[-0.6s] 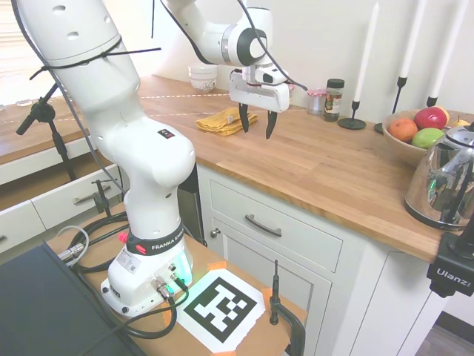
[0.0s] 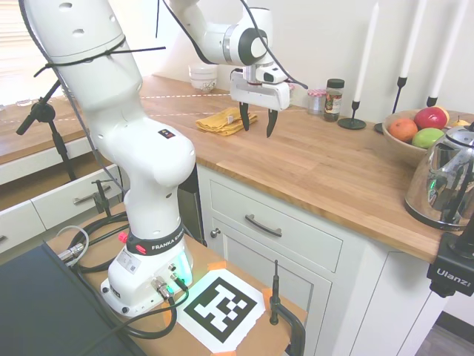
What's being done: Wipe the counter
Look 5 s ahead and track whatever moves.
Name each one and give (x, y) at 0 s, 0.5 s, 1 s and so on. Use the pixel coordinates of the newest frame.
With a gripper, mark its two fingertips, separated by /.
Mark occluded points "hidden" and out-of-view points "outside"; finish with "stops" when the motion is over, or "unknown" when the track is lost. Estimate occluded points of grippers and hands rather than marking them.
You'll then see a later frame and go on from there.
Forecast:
yellow cloth: (227, 122) (227, 122) (227, 122) (227, 122) (227, 122) (227, 122) (227, 122) (227, 122) (232, 122) (236, 123) (245, 125)
gripper: (268, 133)/(249, 127) (262, 116)/(242, 113) (247, 104)/(228, 102) (238, 102)/(220, 101) (237, 113)/(219, 113) (237, 119)/(219, 119) (237, 120)/(219, 119) (235, 120)/(217, 120) (233, 121)/(222, 120) (233, 121)/(230, 121) (237, 122)/(236, 122)

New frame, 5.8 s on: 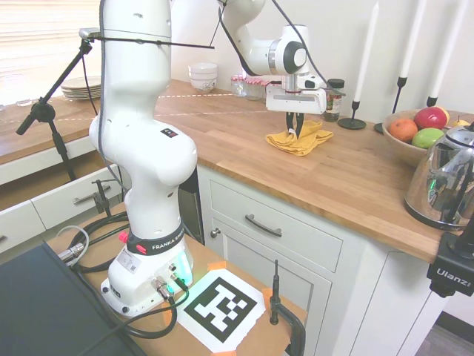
yellow cloth: (299, 139) (321, 148) (339, 155) (344, 158) (324, 151) (282, 138) (248, 128) (231, 122) (224, 120) stops
gripper: (293, 134)/(292, 134) (312, 143)/(311, 143) (334, 154)/(333, 154) (340, 157)/(339, 157) (320, 150)/(319, 150) (278, 136)/(277, 136) (245, 127)/(244, 127) (225, 120)/(224, 120) (219, 119)/(218, 119) (219, 119)/(218, 119) (225, 119)/(220, 119)

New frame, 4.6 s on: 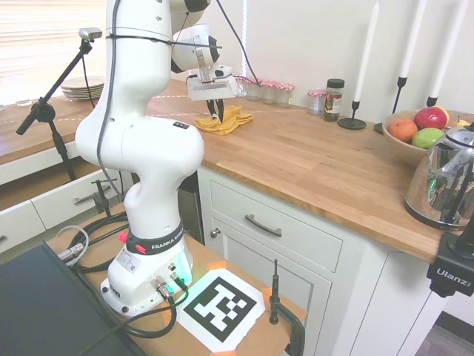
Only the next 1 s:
gripper: (220, 119)/(219, 119) (226, 119)/(219, 119) (232, 115)/(218, 116)

